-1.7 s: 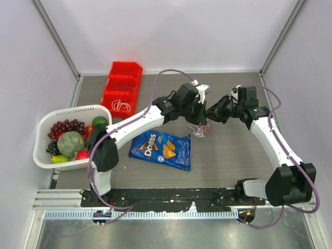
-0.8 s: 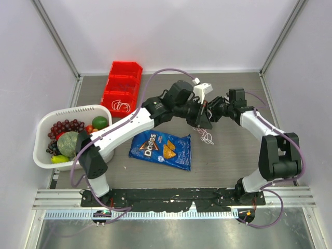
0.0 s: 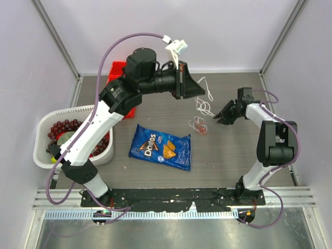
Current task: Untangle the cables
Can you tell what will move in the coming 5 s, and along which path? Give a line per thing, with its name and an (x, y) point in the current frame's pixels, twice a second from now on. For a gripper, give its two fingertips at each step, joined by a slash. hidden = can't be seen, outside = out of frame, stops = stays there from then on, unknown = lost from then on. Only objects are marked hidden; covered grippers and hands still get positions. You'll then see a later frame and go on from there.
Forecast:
white cable: (204, 102) (155, 98) (118, 97) (117, 103) stops
white cable: (197, 124) (197, 124) (197, 124) (197, 124) (197, 124) (197, 124) (196, 126) (196, 128) (200, 120) (206, 117) (203, 119)
thin red cable: (201, 128) (201, 128) (201, 128) (201, 128) (201, 128) (201, 128) (200, 133) (201, 130) (207, 111) (215, 111) (210, 108)
robot's left gripper: (204, 91)/(205, 91) (151, 89)/(151, 89) (120, 85)/(120, 85) (116, 93)/(117, 92) (115, 98)/(120, 92) (165, 128)/(173, 124) (173, 126)/(181, 124) (175, 126)/(184, 124) (186, 122)/(194, 121) (188, 121)/(196, 120) (192, 118)/(200, 118)
robot's right gripper: (214, 118)/(217, 121) (202, 130)/(206, 132) (205, 127)/(209, 129) (205, 129)/(209, 131) (203, 128)/(208, 130) (203, 124)/(209, 127) (202, 135)/(206, 137) (204, 131)/(204, 131) (209, 108)/(209, 108) (219, 118)/(219, 118) (215, 108)/(215, 108)

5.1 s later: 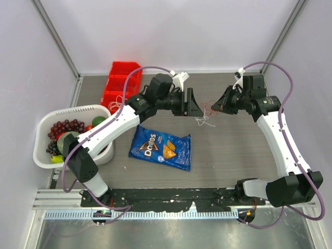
white cable: (203, 120) (200, 122) (196, 124) (201, 125) (196, 126) (199, 126) (199, 125) (198, 125) (199, 126) (198, 127) (199, 123)
thin red cable: (209, 108) (206, 109) (206, 110) (206, 112) stops
robot's left gripper: (194, 114)/(203, 114) (194, 107)/(200, 106) (197, 108)/(202, 106) (201, 104)/(203, 103) (200, 104)/(204, 102) (201, 107)/(202, 107) (195, 113)/(201, 110) (193, 111)/(201, 108) (196, 111)/(201, 109) (202, 108)/(202, 107) (202, 102)/(202, 102)
robot's right gripper: (213, 108)/(213, 108) (209, 108)/(209, 108) (209, 109)/(209, 109) (208, 111)/(208, 111) (208, 111)/(208, 111) (208, 111)/(208, 111) (208, 111)/(208, 111) (208, 111)/(208, 111) (208, 111)/(208, 111) (208, 112)/(208, 112) (217, 118)/(217, 118)

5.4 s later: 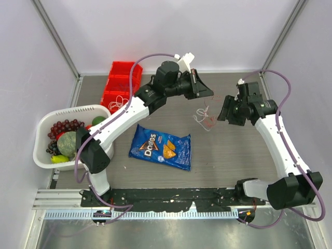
white cable: (202, 116) (207, 109) (215, 104) (226, 115) (222, 117) (214, 129) (215, 130) (203, 142) (202, 144) (204, 138) (210, 123)
thin red cable: (210, 113) (209, 103) (214, 99) (221, 96) (219, 84) (211, 79) (202, 82) (184, 95) (183, 93) (194, 81) (220, 57)
robot's left gripper: (212, 92)/(212, 92) (214, 76)/(214, 76) (214, 68)/(214, 68) (211, 58)/(211, 58) (195, 30)/(195, 30) (180, 22)/(180, 22) (170, 27)/(170, 27) (169, 26)/(169, 26) (167, 22)/(167, 22) (168, 21)/(168, 21) (168, 30)/(168, 30)
robot's right gripper: (218, 119)/(228, 122) (208, 113)/(220, 113) (212, 113)/(214, 113) (226, 124)/(226, 124) (237, 140)/(237, 140) (239, 139)/(240, 139) (236, 124)/(247, 131) (223, 104)/(235, 108) (188, 102)/(195, 100) (180, 109)/(180, 109) (252, 55)/(252, 55)

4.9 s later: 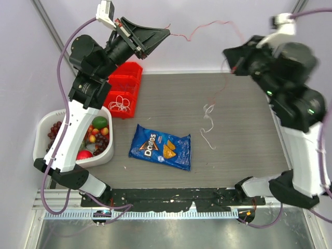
white cable: (208, 122) (214, 126) (217, 129) (205, 128) (210, 128) (209, 128) (209, 127) (205, 132) (199, 140) (198, 138) (193, 144)
thin red cable: (218, 55) (225, 64) (229, 69) (219, 63) (222, 61) (240, 55) (258, 49) (273, 49) (273, 60) (262, 73) (250, 96)
robot's left gripper: (168, 30)/(168, 30) (171, 36)/(171, 35) (158, 88)/(166, 85) (185, 114)/(197, 121) (200, 119)/(209, 126) (211, 120)/(212, 120) (209, 126)/(209, 126) (203, 141)/(204, 141) (206, 132)/(210, 133) (188, 118)/(200, 129) (193, 140)/(204, 148)
robot's right gripper: (225, 51)/(225, 51) (232, 70)/(232, 70) (239, 56)/(239, 56) (227, 55)/(227, 55) (226, 53)/(226, 53) (225, 51)/(225, 51) (240, 37)/(240, 37) (315, 24)/(315, 24) (277, 42)/(277, 42) (270, 58)/(270, 58) (253, 87)/(253, 87)

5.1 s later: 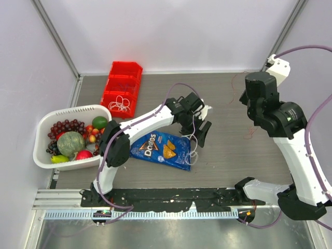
white cable: (191, 146) (184, 142) (181, 135) (179, 131) (181, 130) (181, 132) (181, 132) (188, 129) (191, 122) (193, 115) (198, 105)
thin red cable: (246, 102) (238, 132) (231, 144) stops
robot's left gripper: (192, 140)/(203, 146) (191, 140)/(200, 141) (188, 131)/(193, 131) (185, 125)/(192, 124) (189, 127)/(197, 125) (190, 128)/(197, 127) (189, 128)/(199, 126) (167, 129)/(183, 127) (159, 111)/(173, 112) (179, 102)/(186, 107) (190, 105)/(192, 106)
robot's right gripper: (251, 91)/(251, 91) (243, 133)/(244, 133) (219, 126)/(231, 129) (191, 114)/(195, 113) (184, 110)/(188, 109) (182, 103)/(185, 103) (181, 103)/(181, 103) (202, 99)/(202, 99) (215, 71)/(215, 71) (201, 68)/(201, 68) (198, 67)/(198, 67)

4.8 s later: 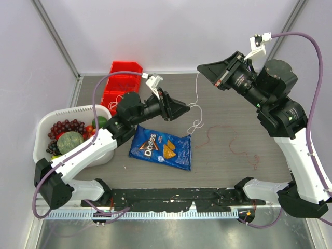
white cable: (195, 112) (195, 105) (189, 103) (171, 100) (125, 95) (122, 99) (121, 103) stops
robot's left gripper: (186, 104)/(189, 107) (191, 104)/(193, 106) (191, 100)/(191, 101) (171, 88)/(172, 88) (124, 79)/(124, 79) (113, 81)/(113, 81) (119, 101)/(119, 101) (122, 103)/(126, 98) (127, 100)/(138, 92) (159, 121)/(171, 118) (174, 118)/(186, 119)
robot's right gripper: (199, 67)/(199, 67) (198, 66)/(198, 66) (197, 66)/(197, 66) (204, 77)/(219, 83) (216, 102)/(233, 107) (212, 106)/(229, 110) (208, 113)/(223, 115) (212, 118)/(226, 121) (227, 127)/(242, 133) (229, 133)/(240, 138) (226, 132)/(226, 132)

